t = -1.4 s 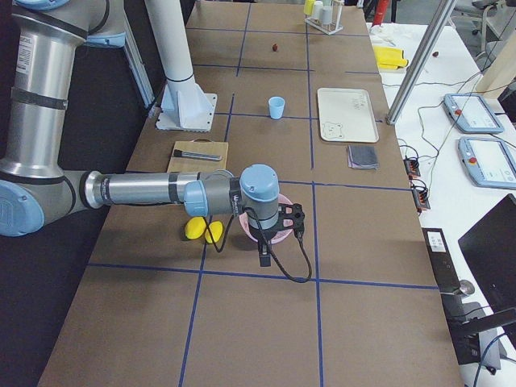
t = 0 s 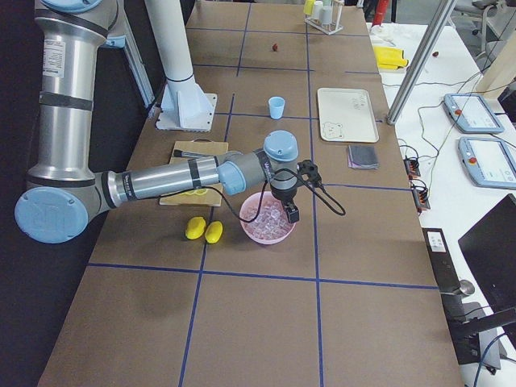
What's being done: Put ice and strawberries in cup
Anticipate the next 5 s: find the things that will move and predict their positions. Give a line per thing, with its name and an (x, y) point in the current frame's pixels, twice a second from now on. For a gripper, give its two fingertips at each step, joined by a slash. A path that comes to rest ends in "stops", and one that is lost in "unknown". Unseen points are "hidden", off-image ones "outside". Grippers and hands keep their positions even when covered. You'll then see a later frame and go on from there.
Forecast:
clear ice cube: (284, 214) (284, 214) (284, 214) (284, 213) (283, 212) (283, 210) (285, 182) (288, 154) (290, 126) (285, 114) (279, 102)
left gripper: (294, 222)/(292, 217) (291, 221)/(291, 216) (289, 220)/(290, 215) (286, 218)/(289, 213) (284, 215)/(288, 211) (281, 212)/(286, 209) (284, 184)/(288, 181) (287, 156)/(289, 153) (289, 127)/(291, 125) (284, 115)/(286, 113) (278, 104)/(280, 101)

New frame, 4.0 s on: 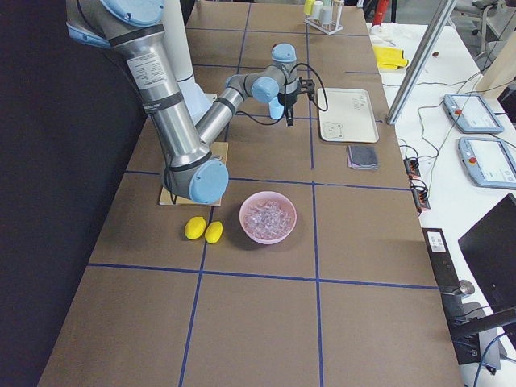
clear ice cube: (290, 124) (284, 113) (279, 102) (276, 96) hidden hidden hidden hidden hidden hidden hidden
left gripper: (289, 126)/(291, 123) (284, 114)/(285, 112) (278, 103)/(279, 101) (276, 98)/(278, 96) (279, 99)/(280, 96) (282, 100)/(283, 97) (287, 106)/(289, 102) (291, 124)/(294, 119) (288, 153)/(291, 148) (284, 180)/(288, 176) (282, 202)/(284, 196)

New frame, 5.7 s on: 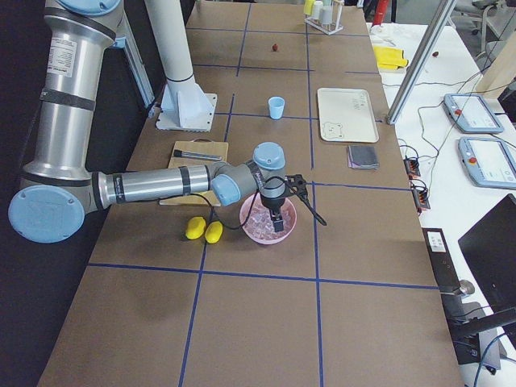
clear ice cube: (274, 226) (274, 226) (274, 226) (274, 226) (274, 226) (274, 226) (274, 226) (281, 209) (291, 181) (302, 153) (296, 129)
left gripper: (278, 231)/(279, 226) (280, 227)/(280, 222) (280, 226)/(280, 221) (277, 231)/(277, 225) (275, 232)/(275, 226) (275, 231)/(275, 225) (274, 229)/(274, 224) (280, 211)/(281, 207) (290, 183)/(293, 179) (301, 156)/(304, 152) (295, 131)/(298, 128)

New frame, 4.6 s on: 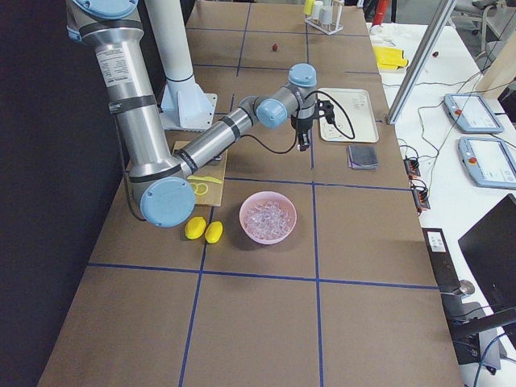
clear ice cube: (304, 148) (294, 125) (284, 101) hidden hidden hidden hidden hidden hidden hidden hidden
left gripper: (302, 151)/(306, 147) (293, 127)/(296, 124) (283, 103)/(285, 100) (279, 98)/(281, 96) (277, 99)/(278, 96) (280, 103)/(280, 100) (293, 123)/(295, 118) (285, 159)/(287, 154) (277, 196)/(278, 191) (273, 212)/(275, 208) (271, 219)/(274, 214)

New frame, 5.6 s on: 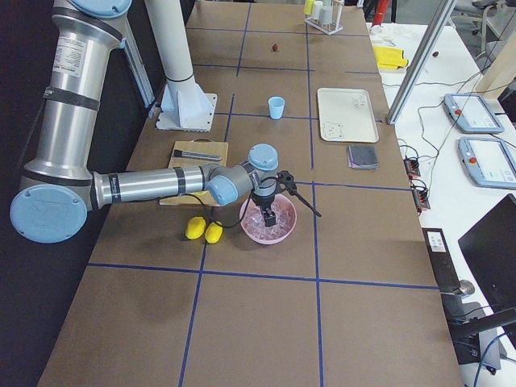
clear ice cube: (261, 222) (261, 222) (261, 222) (261, 220) (262, 213) (265, 201) (277, 174) (284, 145) (284, 112) (280, 96) (273, 90)
left gripper: (269, 226)/(272, 222) (266, 225)/(270, 221) (262, 225)/(267, 221) (259, 223)/(265, 219) (259, 215)/(265, 211) (263, 202)/(268, 199) (275, 176)/(280, 173) (283, 148)/(287, 145) (283, 114)/(286, 111) (279, 98)/(281, 96) (272, 91)/(275, 89)

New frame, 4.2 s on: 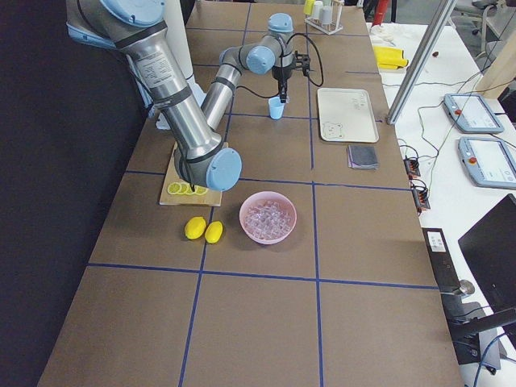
clear ice cube: (284, 101) (278, 94) (273, 90) (273, 93) hidden hidden hidden hidden hidden hidden hidden
left gripper: (283, 102)/(285, 100) (276, 96)/(279, 93) (271, 92)/(275, 89) (270, 95)/(273, 92) (283, 102)/(286, 98) (298, 109)/(300, 104) (299, 140)/(300, 135) (285, 202)/(285, 197) (271, 264)/(270, 259) (268, 269)/(267, 264) (265, 271)/(265, 266)

